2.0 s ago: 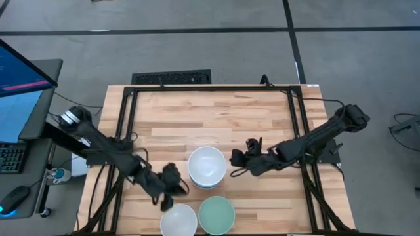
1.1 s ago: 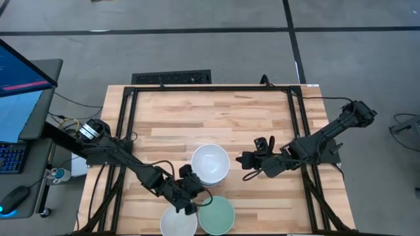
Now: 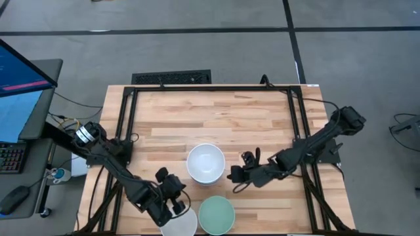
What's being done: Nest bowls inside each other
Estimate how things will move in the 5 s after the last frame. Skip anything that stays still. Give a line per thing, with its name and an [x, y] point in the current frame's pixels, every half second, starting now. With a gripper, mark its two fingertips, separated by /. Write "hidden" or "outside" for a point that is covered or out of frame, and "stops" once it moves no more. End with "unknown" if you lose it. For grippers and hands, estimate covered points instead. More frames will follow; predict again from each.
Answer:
stack of white and blue bowls: [205, 165] [205, 165] [205, 164] [203, 162] [204, 163] [205, 163] [205, 163] [205, 163] [201, 159] [197, 154] [197, 153]
robot's left gripper: [186, 185]/[186, 185] [185, 177]/[186, 177] [184, 177]/[184, 177] [184, 178]/[184, 178] [185, 180]/[185, 180] [186, 178]/[186, 178] [185, 178]/[185, 178] [185, 179]/[185, 179] [185, 179]/[185, 179] [184, 180]/[184, 180] [180, 172]/[180, 172]
robot's right gripper: [227, 176]/[227, 176] [223, 185]/[223, 185] [218, 184]/[218, 184] [215, 180]/[216, 180] [219, 182]/[220, 182] [226, 180]/[226, 180] [219, 186]/[219, 187] [215, 181]/[216, 182] [214, 178]/[214, 178] [208, 171]/[208, 172] [212, 172]/[212, 172]

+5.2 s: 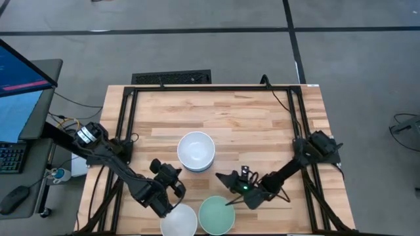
stack of white and blue bowls: [196, 152] [196, 152] [199, 149] [203, 146] stops
white bowl: [178, 222] [178, 222] [178, 222] [178, 222] [178, 222] [178, 222] [177, 221] [180, 208] [190, 178] [201, 148] [205, 142]
robot's left gripper: [181, 169]/[181, 169] [181, 170]/[181, 170] [187, 166]/[187, 166] [194, 164]/[194, 164] [185, 186]/[186, 187] [168, 201]/[170, 208] [167, 204]/[170, 211] [173, 203]/[173, 204] [186, 159]/[186, 159] [194, 123]/[194, 123] [198, 127]/[198, 127]
robot's right gripper: [215, 174]/[215, 175] [227, 169]/[227, 169] [230, 167]/[230, 167] [230, 167]/[230, 167] [233, 193]/[236, 193] [232, 196]/[240, 196] [232, 196]/[240, 196] [233, 196]/[240, 195] [233, 195]/[241, 194] [232, 192]/[239, 192] [232, 191]/[239, 191]

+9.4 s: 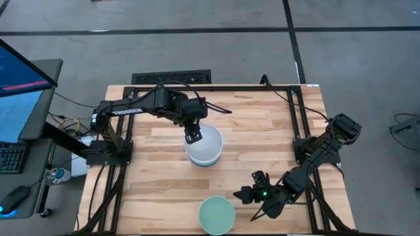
green bowl: [217, 215] [217, 215] [217, 215] [217, 215] [217, 215] [217, 215] [219, 212] [224, 206] [229, 200] [226, 186] [211, 161]
robot's left gripper: [194, 119]/[197, 127] [195, 121]/[197, 125] [194, 123]/[194, 124] [185, 113]/[185, 113] [166, 124]/[166, 124] [159, 125]/[159, 125] [157, 125]/[157, 126] [157, 125]/[157, 125] [157, 125]/[157, 125] [157, 123]/[157, 124] [149, 125]/[149, 126]
robot's right gripper: [233, 194]/[241, 193] [232, 193]/[240, 192] [232, 193]/[240, 192] [230, 194]/[236, 192] [238, 197]/[246, 194] [231, 206]/[241, 202] [228, 212]/[237, 207] [231, 209]/[232, 208] [235, 205]/[235, 205] [236, 157]/[236, 156] [217, 123]/[217, 122]

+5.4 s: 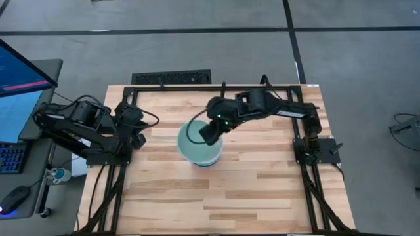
robot's left gripper: [149, 125]/[149, 126] [151, 125]/[151, 126] [151, 126]/[152, 126] [151, 126]/[152, 126] [151, 126]/[151, 127] [151, 126]/[151, 127] [151, 126]/[151, 127] [151, 126]/[151, 127] [151, 126]/[151, 127] [153, 124]/[154, 125] [134, 117]/[134, 117]
robot's right gripper: [209, 129]/[209, 129] [216, 127]/[217, 127] [215, 128]/[216, 127] [216, 130]/[218, 129] [212, 131]/[219, 126] [215, 127]/[218, 125] [216, 127]/[218, 126] [217, 129]/[217, 128] [216, 130]/[217, 130] [214, 125]/[216, 123] [241, 112]/[241, 110]

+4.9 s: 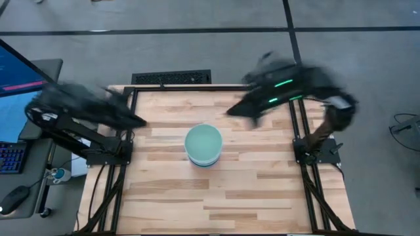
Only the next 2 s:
robot's left gripper: [152, 125]/[152, 126] [90, 119]/[90, 120] [121, 150]/[121, 150] [139, 145]/[139, 146] [159, 128]/[159, 128]
robot's right gripper: [222, 119]/[223, 118] [294, 116]/[293, 113] [291, 147]/[290, 143] [272, 136]/[271, 133] [255, 127]/[254, 125]

